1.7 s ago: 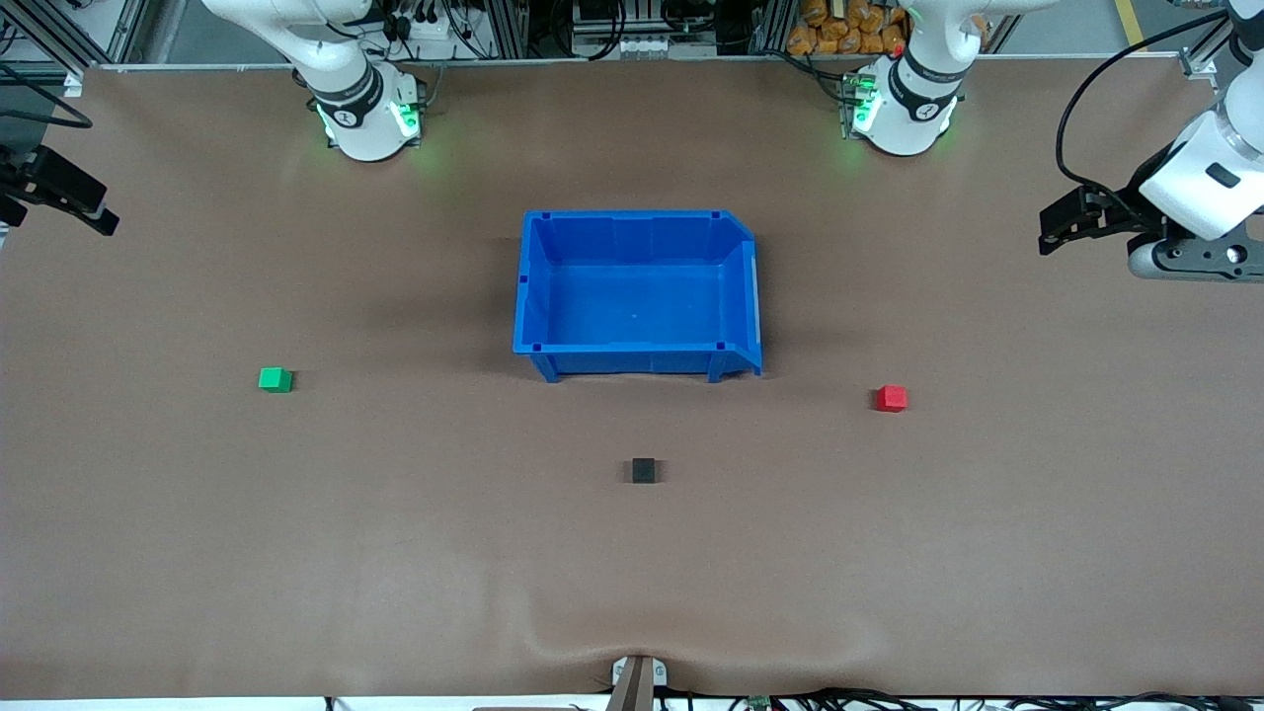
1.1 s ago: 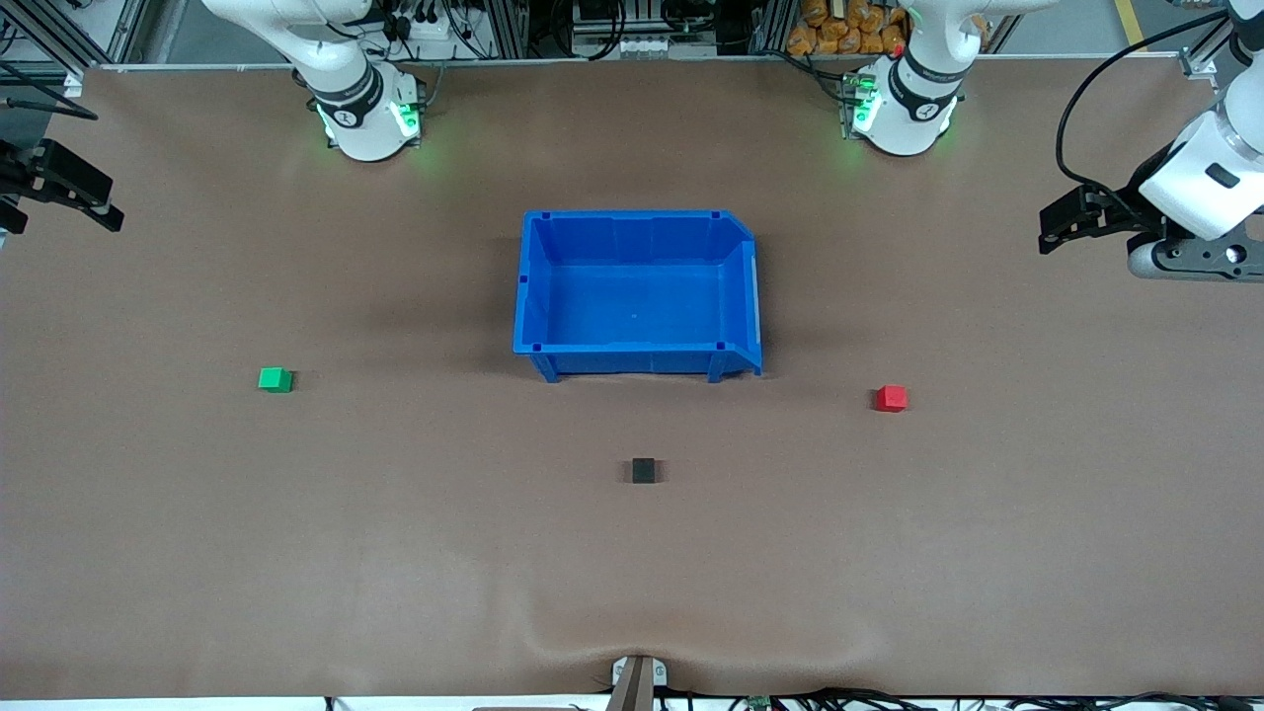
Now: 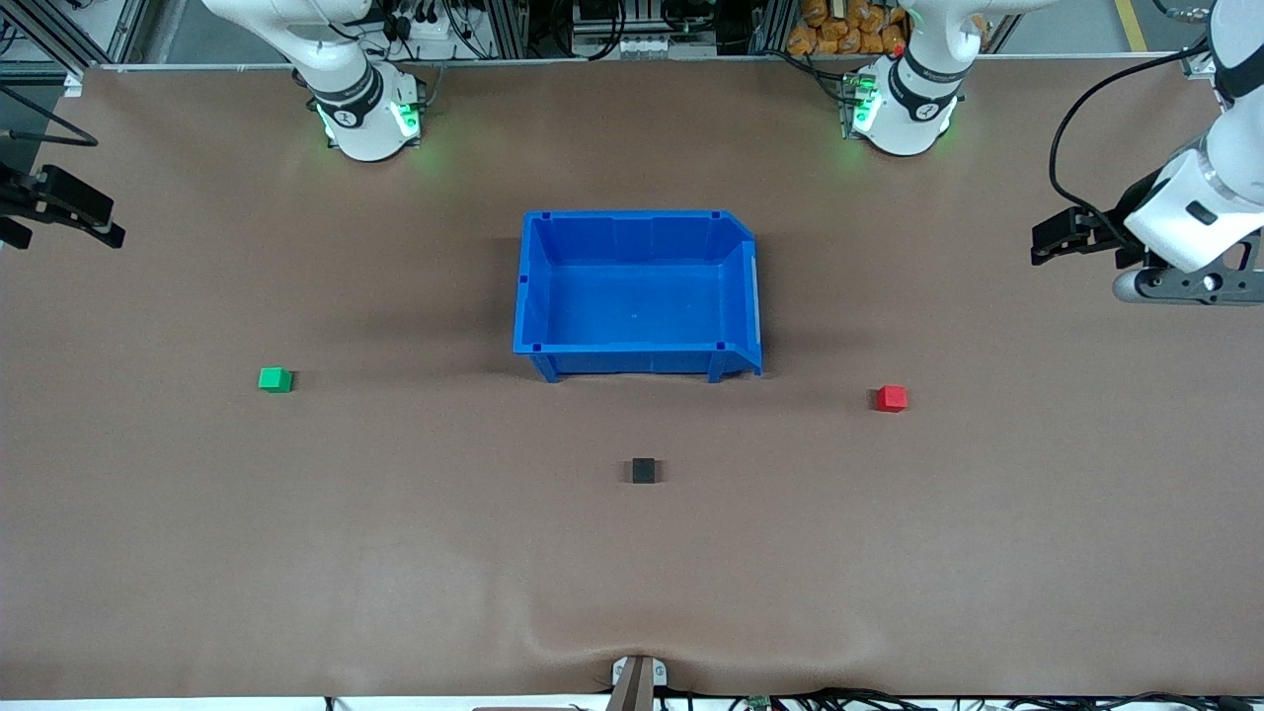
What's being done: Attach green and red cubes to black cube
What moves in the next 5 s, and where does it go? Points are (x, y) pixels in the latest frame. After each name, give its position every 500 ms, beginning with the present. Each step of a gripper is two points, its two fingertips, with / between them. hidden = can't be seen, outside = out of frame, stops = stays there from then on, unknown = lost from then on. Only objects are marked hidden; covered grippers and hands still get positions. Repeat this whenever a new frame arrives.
red cube: (891, 399) (891, 399) (891, 399) (891, 399) (891, 399) hidden hidden hidden hidden (887, 404) (880, 429)
robot's left gripper: (1040, 262)/(1120, 262) (1016, 281)/(1090, 282) (955, 321)/(1020, 325) (907, 367)/(962, 372) (881, 387)/(932, 393) (869, 402)/(919, 404) (867, 402)/(917, 404) (868, 401)/(916, 402) (877, 402)/(900, 402) (877, 404)/(897, 401) (888, 440)/(907, 429)
robot's right gripper: (34, 242)/(120, 241) (42, 266)/(125, 266) (78, 308)/(155, 308) (95, 340)/(165, 343) (129, 366)/(194, 370) (146, 377)/(205, 383) (152, 384)/(210, 391) (173, 400)/(227, 409) (198, 401)/(250, 409) (217, 397)/(267, 405) (233, 394)/(282, 402)

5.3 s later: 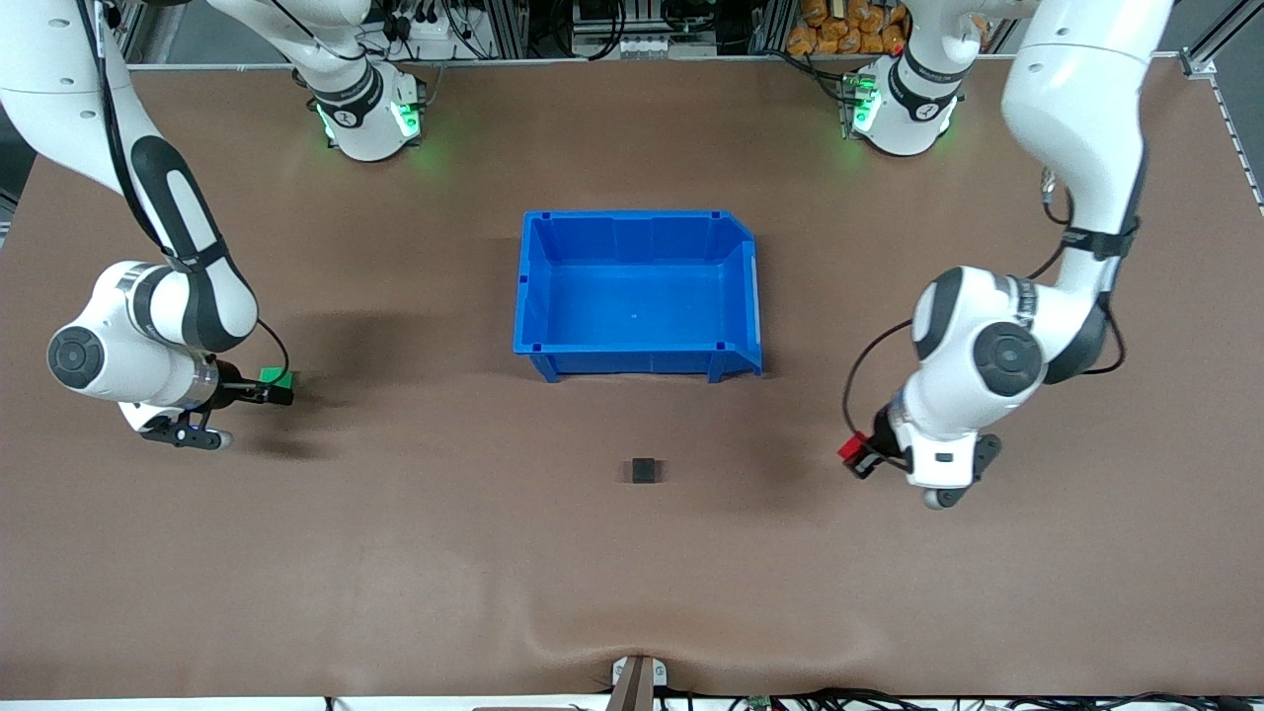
green cube: (275, 379) (275, 379) (275, 379) (277, 382) (281, 389) (313, 400) (354, 412) (393, 424) (426, 433) (460, 450) (502, 466)
red cube: (853, 450) (758, 460) (709, 463) (686, 468) (676, 465) stops
robot's left gripper: (858, 459)/(873, 443) (771, 469)/(776, 446) (718, 468)/(717, 445) (697, 469)/(694, 447) (685, 465)/(683, 444) (677, 469)/(675, 448) (673, 471)/(671, 450) (668, 474)/(669, 443) (666, 489)/(674, 442) (723, 524)/(731, 471) (838, 542)/(854, 486)
robot's right gripper: (243, 391)/(288, 398) (255, 388)/(290, 393) (265, 384)/(291, 388) (264, 388)/(284, 391) (271, 396)/(291, 402) (303, 398)/(321, 409) (346, 410)/(361, 426) (385, 418)/(395, 438) (420, 426)/(427, 448) (456, 439)/(459, 463) (495, 462)/(493, 486)

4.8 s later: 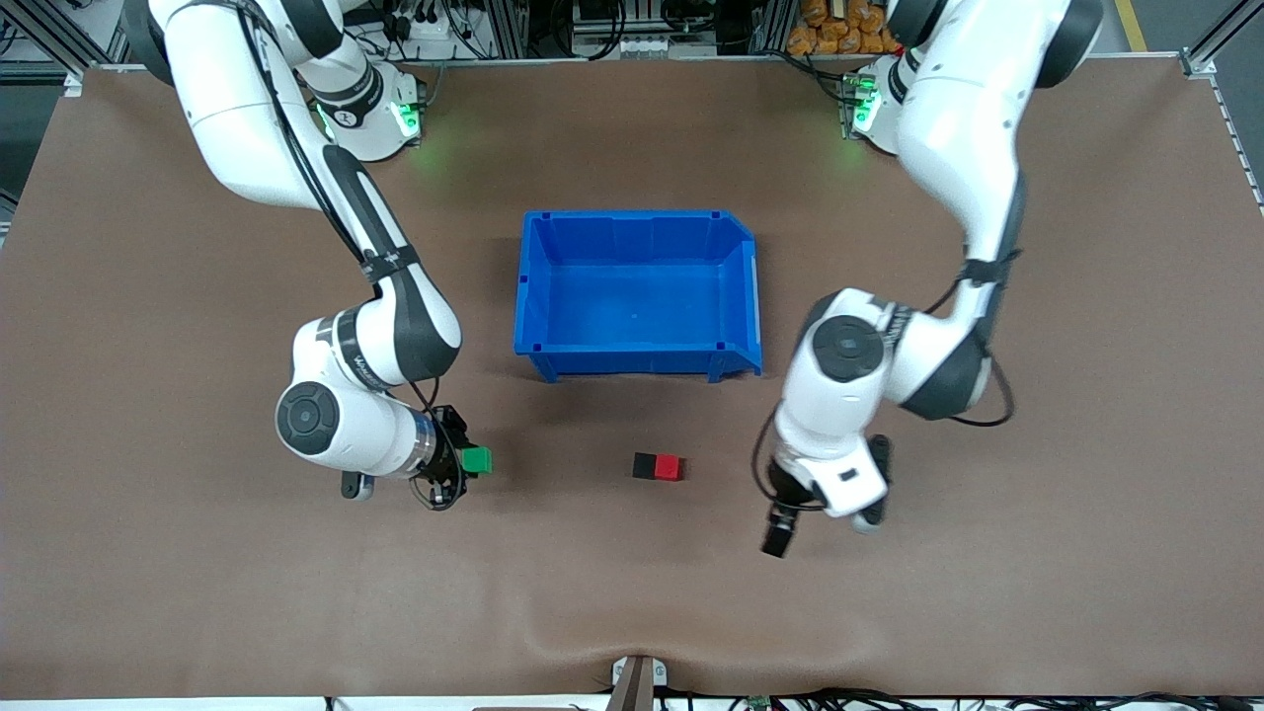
green cube: (476, 460) (529, 471) (570, 468) (602, 460) (616, 460) stops
robot's left gripper: (776, 541)/(787, 486) (886, 521)/(906, 465) (918, 452)/(943, 402) (947, 436)/(980, 391) (980, 393)/(1025, 355) (994, 344)/(1056, 321) (1023, 282)/(1100, 285) (1044, 251)/(1129, 264) (1014, 245)/(1098, 256) (1050, 242)/(1136, 248) (1044, 237)/(1128, 240)
robot's right gripper: (473, 450)/(473, 474) (527, 463)/(523, 486) (573, 458)/(568, 481) (605, 449)/(599, 471) (614, 452)/(608, 474) (624, 445)/(615, 478) (611, 437)/(598, 488) (570, 439)/(558, 494) (512, 437)/(506, 496) (449, 440)/(453, 503) (332, 414)/(353, 476)

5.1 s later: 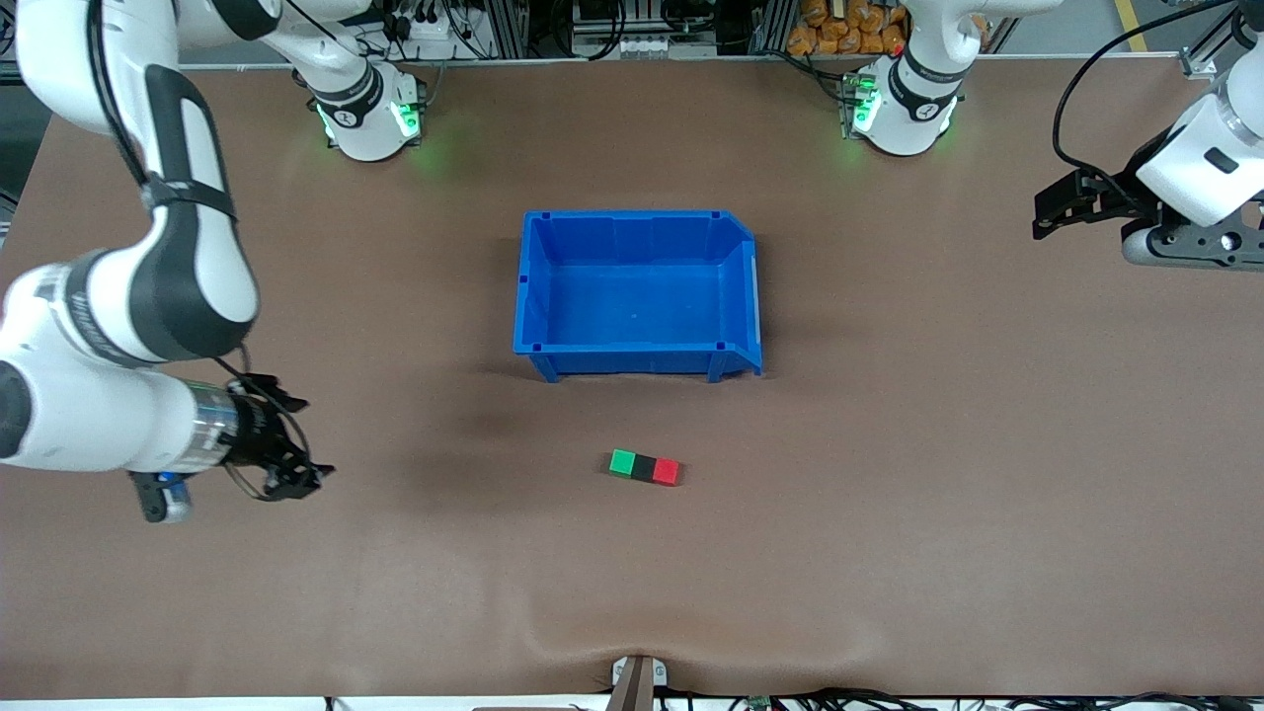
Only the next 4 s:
robot's left gripper: (1042, 238)/(1126, 240) (1043, 239)/(1126, 241) (1052, 251)/(1133, 250) (1062, 253)/(1144, 252) (1112, 248)/(1196, 246) (1110, 246)/(1194, 245) (1107, 247)/(1191, 246) (1076, 247)/(1160, 249) (1076, 247)/(1159, 248)
robot's right gripper: (303, 408)/(328, 468) (200, 382)/(245, 429) (97, 330)/(159, 359) (58, 276)/(126, 301) (33, 224)/(106, 242) (23, 205)/(99, 222) stops

